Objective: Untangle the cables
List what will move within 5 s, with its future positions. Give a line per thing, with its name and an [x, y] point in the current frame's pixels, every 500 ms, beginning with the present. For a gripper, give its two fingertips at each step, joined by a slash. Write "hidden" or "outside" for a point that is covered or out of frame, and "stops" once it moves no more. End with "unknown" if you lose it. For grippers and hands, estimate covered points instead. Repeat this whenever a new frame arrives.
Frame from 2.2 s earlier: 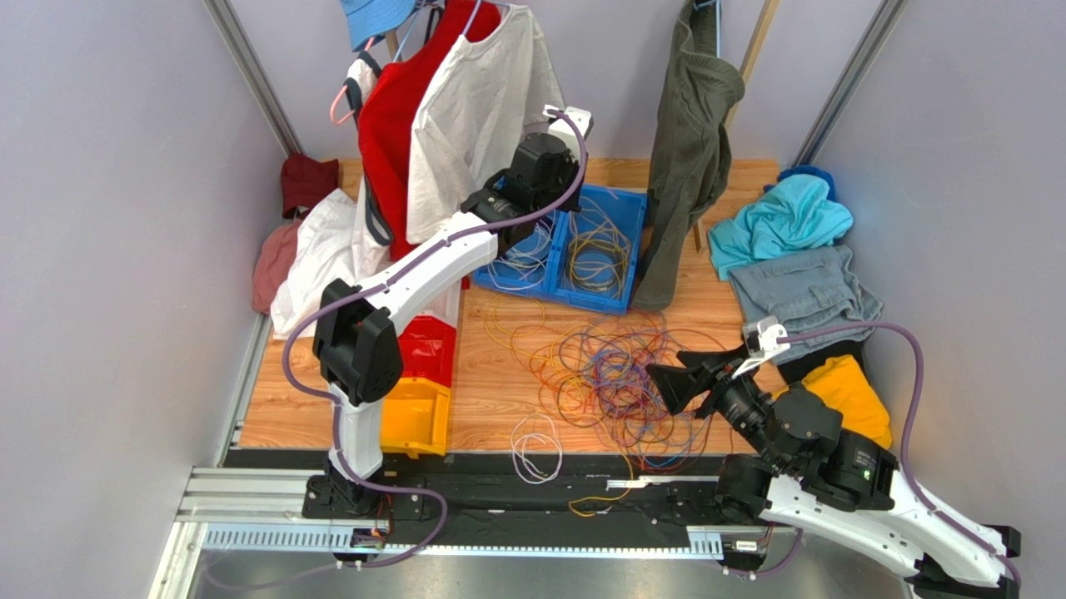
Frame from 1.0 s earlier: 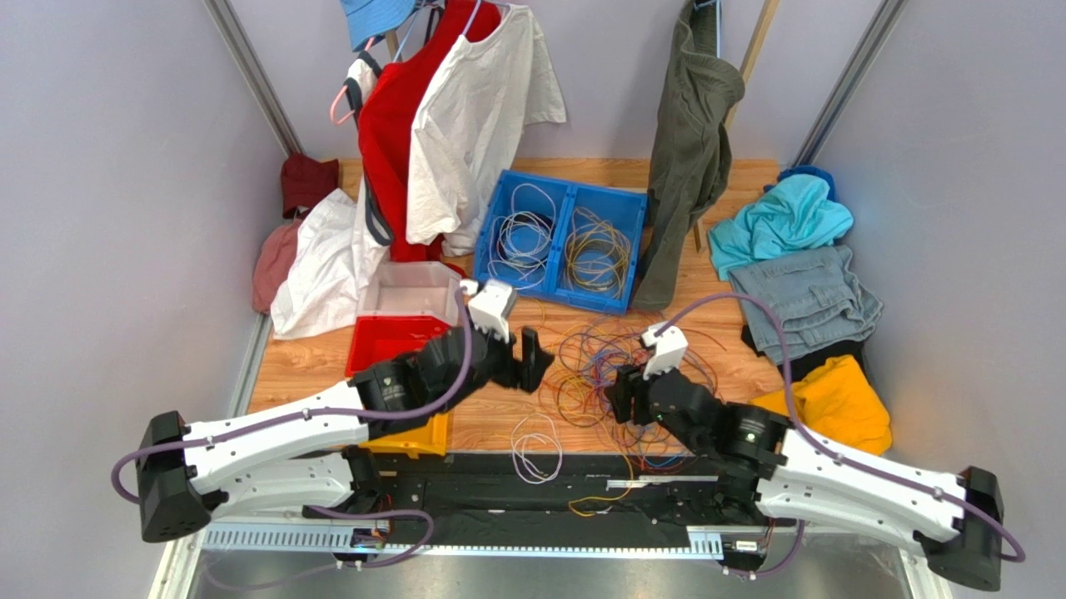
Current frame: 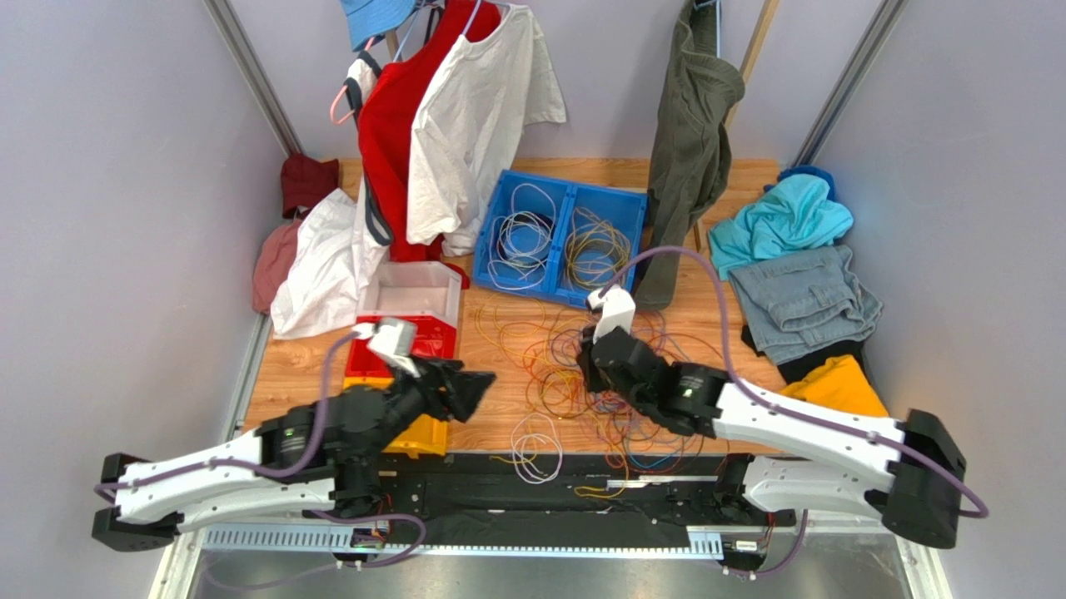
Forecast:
light blue cable: [620, 376] [614, 373] [612, 370] [606, 376] [606, 376] [606, 376] [591, 366] [585, 342] [592, 370] [593, 373] [583, 365]
robot's left gripper: [464, 362]/[495, 373] [444, 349]/[479, 360] [491, 361]/[525, 381] [490, 375]/[523, 389] [482, 381]/[515, 394] [481, 384]/[513, 396] [477, 386]/[510, 397] [446, 348]/[481, 360] [499, 334]/[532, 363] [537, 333]/[564, 363] [563, 346]/[563, 346]
robot's right gripper: [580, 355]/[580, 355] [571, 308]/[571, 308] [606, 306]/[606, 306] [602, 374]/[616, 370] [580, 367]/[612, 357] [587, 362]/[617, 357] [591, 364]/[591, 364] [602, 307]/[602, 307] [596, 333]/[596, 333] [594, 339]/[594, 339] [594, 342]/[594, 342]

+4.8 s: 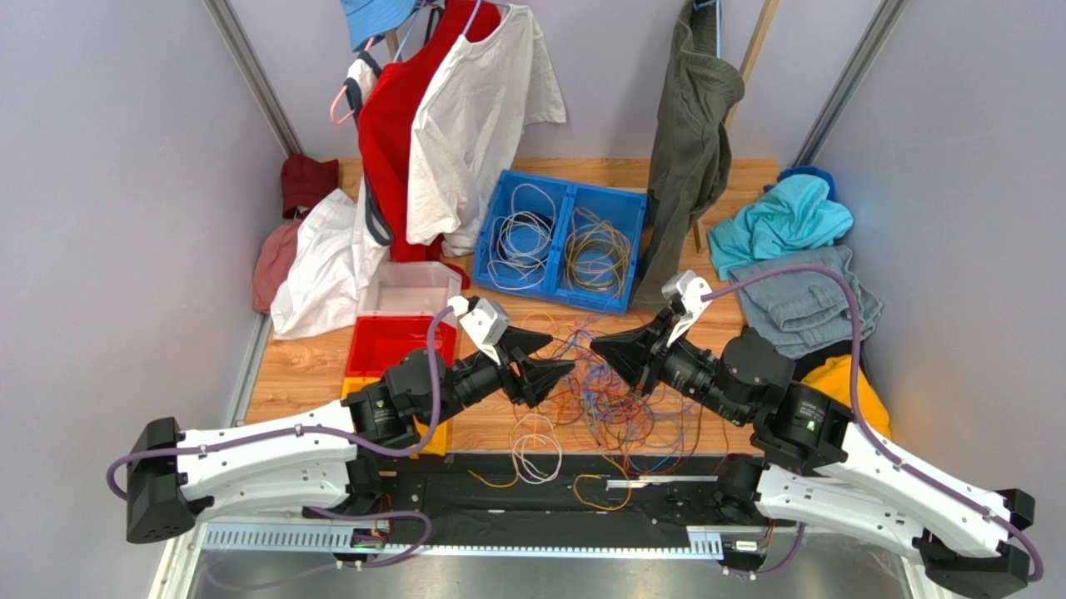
light blue cable: [591, 373] [570, 351] [562, 346] [560, 344] [562, 347] [584, 354] [591, 346] [577, 330] [565, 317] [565, 316] [548, 329]
robot's left gripper: [553, 338]/[573, 361] [530, 317]/[530, 317] [503, 297]/[503, 297] [517, 309]/[517, 309] [506, 312]/[506, 312] [456, 342]/[501, 357] [498, 352]/[529, 383] [545, 335]/[569, 380] [565, 332]/[588, 380] [583, 344]/[598, 371] [546, 314]/[546, 314]
robot's right gripper: [593, 342]/[593, 342] [591, 353]/[617, 334] [581, 352]/[604, 333] [552, 325]/[575, 301] [548, 301]/[548, 301] [619, 280]/[619, 280] [589, 266]/[589, 266] [583, 260]/[583, 260] [575, 249]/[575, 249] [572, 256]/[572, 256] [611, 293]/[611, 293]

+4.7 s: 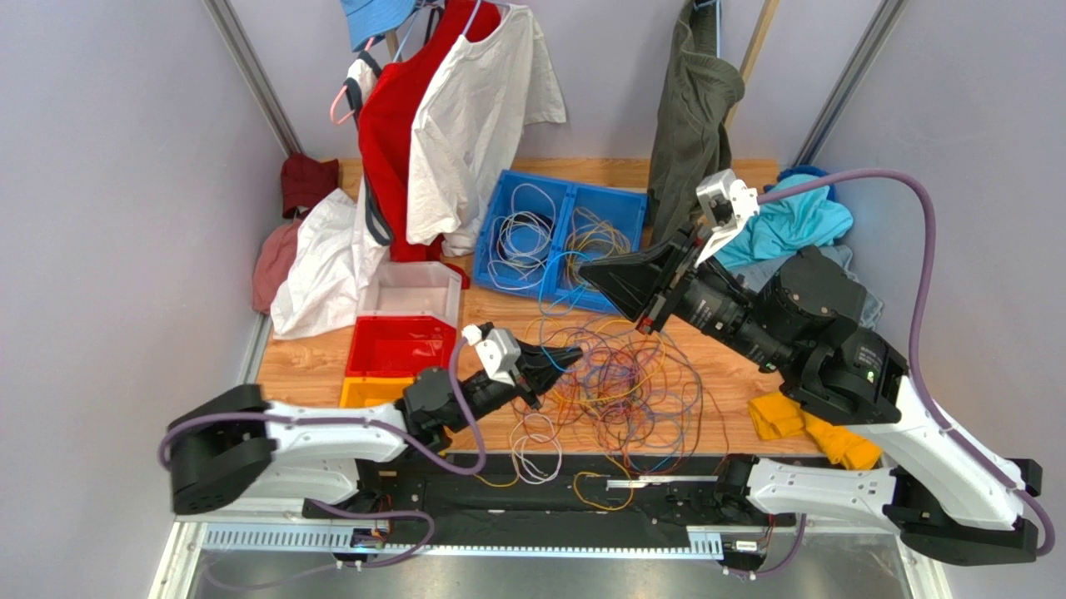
light blue cable: [568, 321] [528, 338] [495, 361] [419, 314] [398, 335] [402, 335] [404, 341] [411, 346] stops
robot's left gripper: [582, 351]/[582, 351] [464, 315]/[464, 315] [465, 314]/[465, 314] [397, 283]/[397, 283] [368, 305]/[368, 305] [370, 292]/[370, 292] [373, 309]/[373, 309] [390, 325]/[390, 325] [386, 320]/[386, 320] [388, 339]/[388, 339] [380, 336]/[380, 336]
robot's right gripper: [584, 263]/[584, 263] [601, 338]/[618, 329] [580, 354]/[607, 338] [584, 373]/[609, 358] [587, 381]/[611, 366] [584, 385]/[606, 370] [586, 388]/[608, 374] [587, 386]/[609, 372] [588, 386]/[611, 372] [585, 390]/[607, 377] [579, 390]/[601, 377]

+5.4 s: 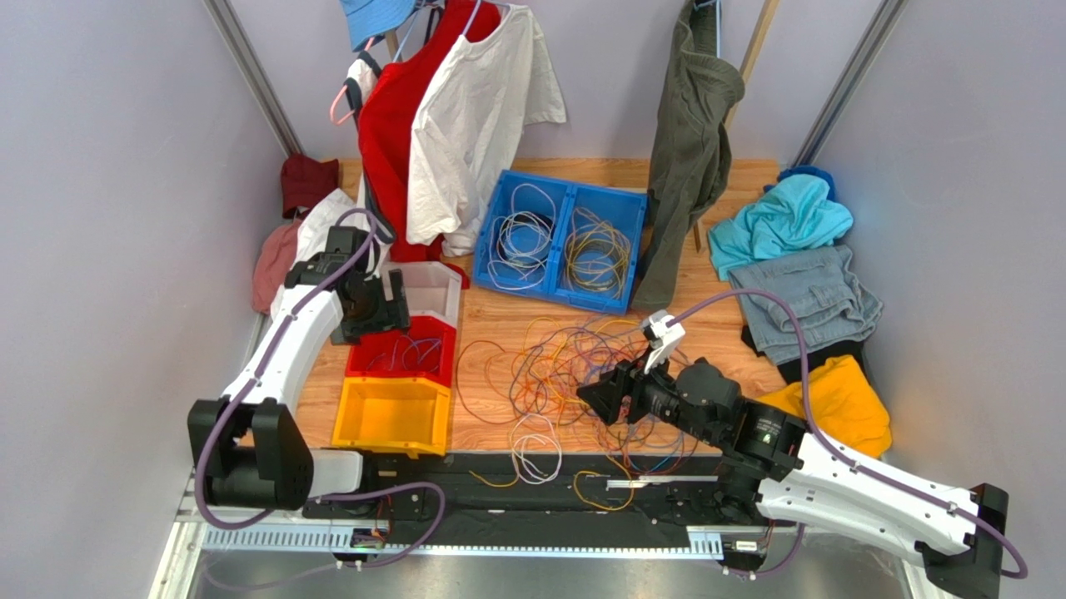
dark purple cable: [576, 368] [576, 368] [576, 367] [574, 365] [549, 343] [508, 302] [484, 279] [491, 276] [491, 291] [529, 326] [546, 340]
robot's left gripper: [360, 342]/[403, 332] [463, 313]/[506, 316] [513, 353]/[545, 354] [535, 357]/[535, 357] [492, 220]/[492, 220] [425, 202]/[425, 202] [401, 151]/[401, 151] [433, 171]/[433, 171] [433, 214]/[433, 214] [506, 307]/[506, 307] [531, 322]/[531, 322]
robot's right gripper: [578, 391]/[600, 377] [578, 389]/[600, 378] [590, 386]/[614, 377] [593, 385]/[616, 376] [594, 387]/[617, 379] [588, 389]/[612, 378] [573, 380]/[603, 366] [540, 335]/[574, 321] [565, 304]/[565, 304] [592, 273]/[592, 273] [560, 329]/[560, 329]

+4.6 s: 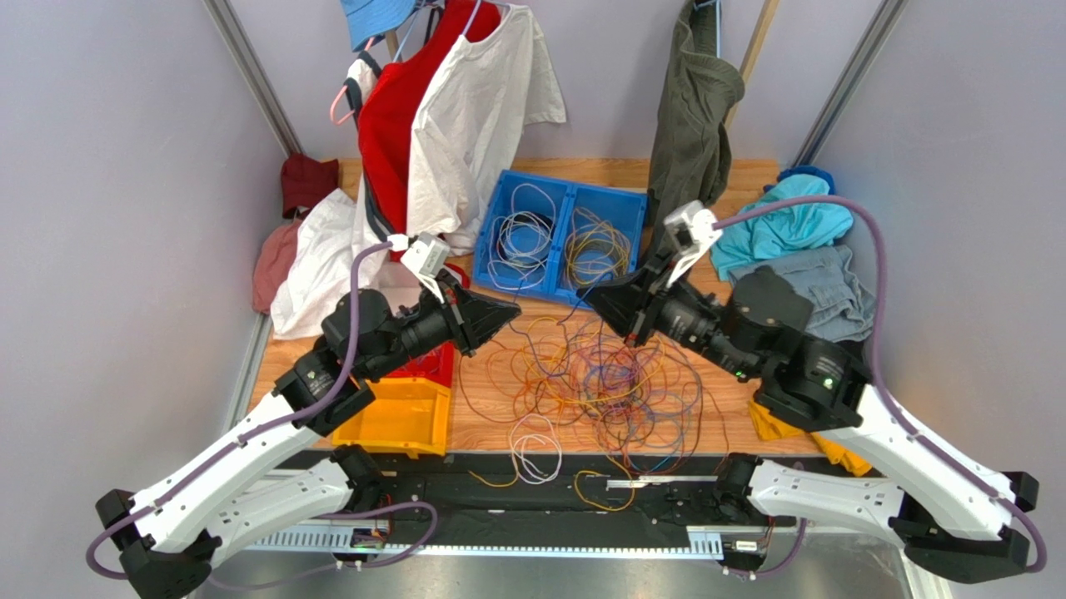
dark purple cable: [540, 336] [548, 341] [543, 341] [537, 345] [532, 350] [527, 351] [518, 351] [483, 350] [452, 356] [436, 366] [435, 369]
robot's left gripper: [519, 308]/[519, 308] [533, 325]/[533, 325] [522, 342]/[522, 342] [519, 347]/[520, 348] [524, 347]/[526, 350] [531, 347]/[531, 347] [515, 346]/[515, 346] [459, 310]/[459, 310] [378, 292]/[378, 292] [383, 303]/[383, 303] [395, 302]/[395, 302]
robot's right gripper: [580, 288]/[580, 288] [557, 330]/[557, 330] [570, 316]/[570, 316] [558, 326]/[558, 326] [541, 333]/[541, 333] [531, 342]/[531, 342] [532, 343]/[539, 338] [531, 350]/[552, 337] [529, 359]/[550, 345] [539, 375]/[558, 362] [548, 389]/[567, 376]

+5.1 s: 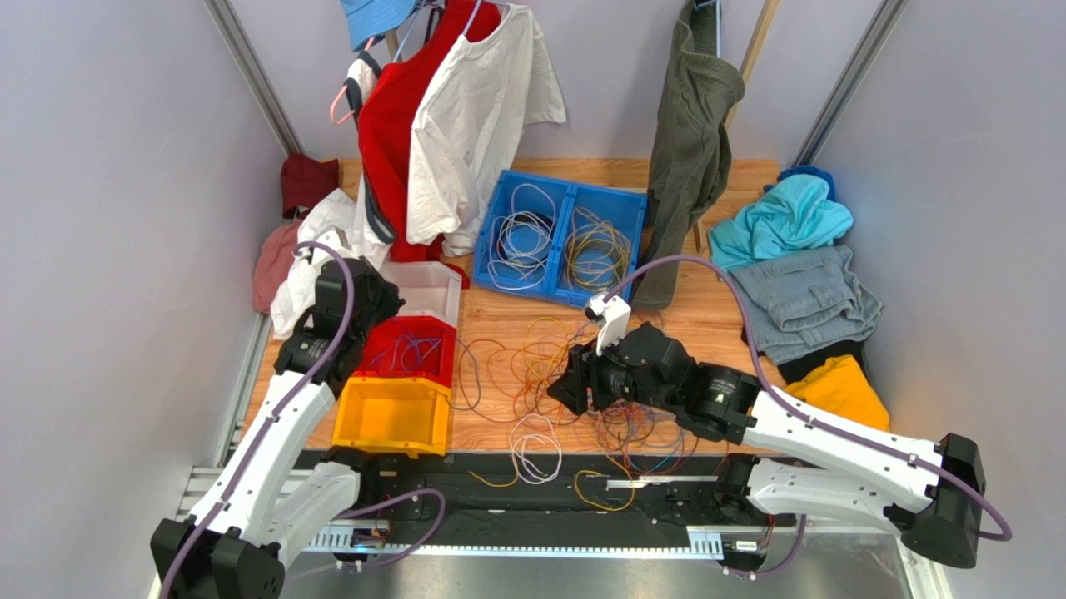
dark purple cable: [436, 369] [437, 371] [438, 376] [438, 376] [438, 376] [438, 376] [438, 376] [419, 347] [393, 323] [376, 320] [381, 340]
robot's left gripper: [393, 287]/[393, 287] [396, 296]/[396, 296] [388, 339]/[403, 326] [374, 313]/[404, 287] [413, 376]/[448, 356] [386, 401]/[422, 369] [418, 405]/[426, 397] [412, 358]/[412, 358] [375, 321]/[375, 321] [368, 333]/[368, 333] [381, 352]/[381, 352]
robot's right gripper: [549, 389]/[568, 377] [550, 389]/[569, 377] [549, 388]/[567, 377] [547, 391]/[565, 380] [533, 403]/[550, 393] [531, 404]/[547, 395] [533, 404]/[549, 394] [533, 404]/[549, 394] [543, 401]/[559, 392] stops

